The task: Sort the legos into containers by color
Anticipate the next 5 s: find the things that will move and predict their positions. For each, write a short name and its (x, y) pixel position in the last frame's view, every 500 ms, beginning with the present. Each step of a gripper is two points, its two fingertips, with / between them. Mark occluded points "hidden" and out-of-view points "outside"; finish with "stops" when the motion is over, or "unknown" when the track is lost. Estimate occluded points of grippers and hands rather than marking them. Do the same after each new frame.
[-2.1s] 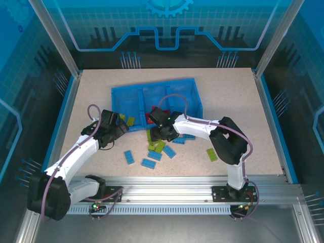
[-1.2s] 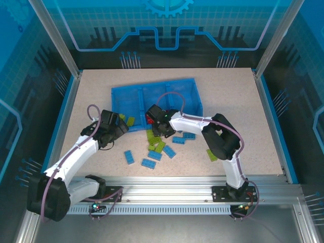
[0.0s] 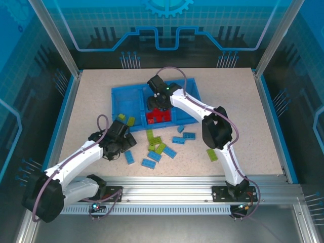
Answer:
blue lego brick: (129, 157) (129, 157) (126, 160) (150, 119) (173, 97) (184, 99) (187, 109) (188, 112) hidden hidden hidden
green lego brick: (212, 154) (212, 154) (212, 154) (212, 154) (212, 154) (211, 154) (210, 154) (200, 148) (159, 119) (138, 110) (132, 114)
robot's left gripper: (115, 153)/(131, 143) (121, 162)/(133, 154) (123, 161)/(129, 157) (139, 118)/(145, 115) (175, 94)/(181, 92) (181, 96)/(190, 93) (174, 95)/(190, 90) (147, 107)/(162, 100) (123, 120)/(137, 111) (107, 134)/(121, 123) (106, 140)/(120, 128)
robot's right gripper: (151, 106)/(162, 105) (159, 97)/(174, 96) (200, 110)/(215, 112) (209, 132)/(222, 135) (207, 141)/(220, 144) (203, 150)/(217, 153) (204, 155)/(216, 157) (205, 155)/(210, 155) (166, 120)/(171, 120) (125, 100)/(129, 100) (124, 107)/(133, 107)

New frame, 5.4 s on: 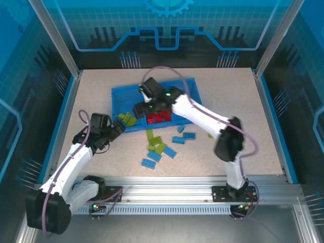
green lego brick: (215, 135) (215, 135) (215, 135) (215, 135) (215, 138) (205, 120) (184, 116) (162, 115) (139, 115) (134, 114) (134, 114)
robot's left gripper: (106, 140)/(120, 128) (108, 139)/(122, 128) (109, 141)/(123, 130) (110, 142)/(124, 131) (110, 142)/(124, 131) (110, 142)/(123, 131) (109, 143)/(122, 131) (108, 145)/(122, 133) stops
robot's right gripper: (138, 112)/(154, 107) (206, 130)/(220, 141) (213, 133)/(219, 150) (213, 129)/(216, 144) (214, 136)/(217, 143) (208, 124)/(211, 128) (165, 102)/(171, 104) (132, 102)/(137, 101) (131, 110)/(141, 109) (133, 114)/(146, 111) (161, 149)/(172, 139)

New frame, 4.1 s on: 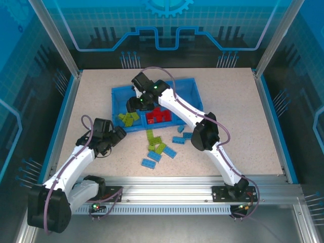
blue lego brick: (170, 152) (170, 152) (170, 152) (170, 152) hidden hidden hidden (181, 114) stops
robot's left gripper: (108, 146)/(122, 134) (108, 147)/(121, 135) (108, 147)/(121, 135) (108, 147)/(122, 135) (108, 147)/(121, 135) (110, 147)/(123, 136) (118, 156)/(133, 146) (121, 163)/(136, 152) (133, 169)/(146, 156) (138, 168)/(148, 156) (143, 168)/(152, 156)
robot's right gripper: (130, 111)/(140, 109) (138, 117)/(151, 112) (163, 153)/(174, 143) (166, 158)/(175, 148) (169, 154)/(172, 149) (184, 112)/(189, 111) (183, 109)/(190, 108) (182, 112)/(196, 111) (187, 116)/(201, 115) (191, 114)/(205, 114) (192, 115)/(206, 115)

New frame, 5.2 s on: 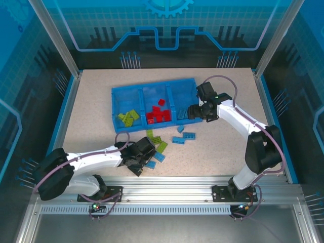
blue lego brick: (148, 164) (148, 164) (148, 164) (148, 164) (148, 165) (148, 164) (148, 152) (148, 140) hidden (189, 108) (194, 111)
robot's left gripper: (142, 169)/(152, 155) (138, 173)/(148, 159) (138, 173)/(148, 159) (139, 172)/(148, 159) (142, 170)/(149, 160) (144, 168)/(148, 161) (143, 156)/(147, 150) (149, 127)/(155, 122) (174, 108)/(180, 104) (179, 106)/(190, 101) (165, 107)/(181, 99)
robot's right gripper: (192, 115)/(206, 115) (192, 117)/(206, 117) (192, 119)/(206, 119) (192, 121)/(206, 121) (193, 122)/(207, 123) (193, 121)/(207, 121) (194, 123)/(208, 124) (191, 133)/(205, 132) (193, 136)/(207, 136) (193, 139)/(207, 139) (178, 144)/(189, 136)

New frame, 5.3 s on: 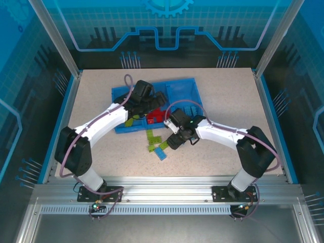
robot's left gripper: (148, 110)/(163, 100) (128, 119)/(141, 108) (123, 123)/(135, 111) (121, 129)/(134, 117) (121, 137)/(135, 126) (119, 138)/(133, 127) (118, 140)/(132, 129) (118, 140)/(132, 129) (124, 144)/(140, 136) (133, 151)/(149, 146) (139, 149)/(154, 145)
robot's right gripper: (172, 143)/(182, 134) (173, 146)/(180, 137) (176, 145)/(179, 141) (180, 118)/(184, 116) (184, 112)/(188, 111) (172, 143)/(180, 135) (175, 151)/(181, 143) (176, 148)/(179, 145) (183, 124)/(187, 123) (187, 113)/(192, 113) (184, 114)/(194, 113)

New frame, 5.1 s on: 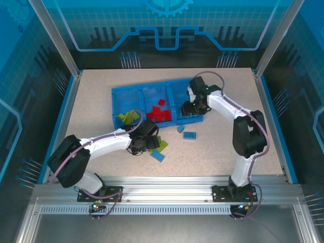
small green lego brick: (151, 148) hidden hidden hidden hidden hidden (129, 121) (129, 121) hidden hidden hidden
blue lego brick: (190, 135) (190, 135) (190, 135) (190, 135) (190, 135) (190, 135) (190, 135) (190, 135) (190, 135) (190, 131) (191, 112)
robot's left gripper: (140, 150)/(154, 145) (145, 148)/(156, 145) (146, 149)/(155, 147) (146, 149)/(152, 147) (135, 131)/(140, 128) (124, 117)/(130, 115) (123, 118)/(135, 113) (116, 120)/(133, 112) (115, 127)/(132, 120) (115, 128)/(132, 121) (118, 134)/(135, 127)
robot's right gripper: (185, 114)/(194, 113) (185, 114)/(195, 113) (185, 114)/(195, 114) (185, 115)/(195, 114) (187, 116)/(197, 115) (184, 121)/(194, 119) (184, 137)/(199, 135) (183, 139)/(199, 138) (182, 136)/(197, 136) (185, 134)/(196, 133) (182, 101)/(193, 100)

